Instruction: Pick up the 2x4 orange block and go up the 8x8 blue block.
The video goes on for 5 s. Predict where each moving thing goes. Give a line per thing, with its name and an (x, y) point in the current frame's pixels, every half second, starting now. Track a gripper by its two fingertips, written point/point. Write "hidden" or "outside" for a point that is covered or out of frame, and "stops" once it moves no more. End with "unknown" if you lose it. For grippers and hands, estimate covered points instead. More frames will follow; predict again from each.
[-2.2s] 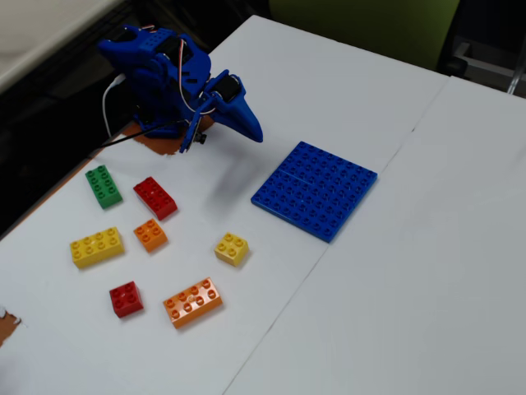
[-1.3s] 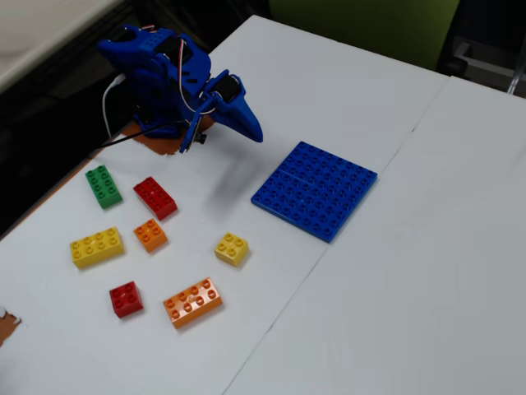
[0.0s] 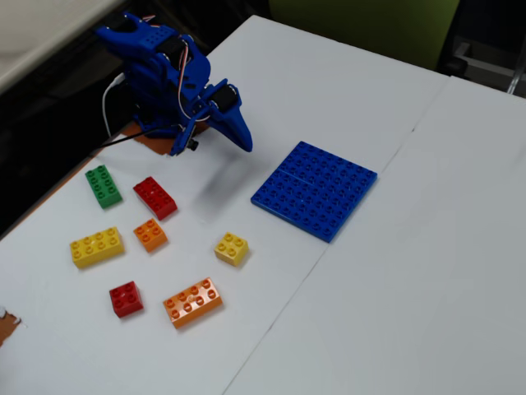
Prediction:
gripper: (250, 153)/(250, 153) (223, 150)/(223, 150) (190, 208)/(190, 208) (164, 260)/(164, 260) (161, 291)/(157, 292) (168, 308)/(143, 316) (178, 308)/(149, 316) (188, 303)/(153, 313) (191, 307)/(156, 318) (192, 310)/(164, 319) (191, 311)/(169, 318)

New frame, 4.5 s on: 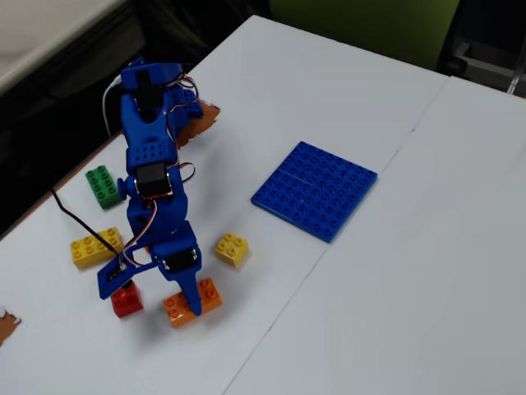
orange 2x4 block: (192, 303) (191, 304) (191, 304) (185, 297) (191, 263) (222, 205) (261, 142) (293, 138) (295, 141) (295, 142) (299, 148)
gripper: (192, 310)/(164, 319) (191, 311)/(169, 318) (189, 312)/(167, 319) (182, 302)/(160, 310) (180, 272)/(157, 282) (219, 204)/(199, 215) (256, 146)/(242, 158) (284, 144)/(282, 152) (281, 148)/(291, 153) (278, 146)/(292, 152) (285, 157)/(301, 163)

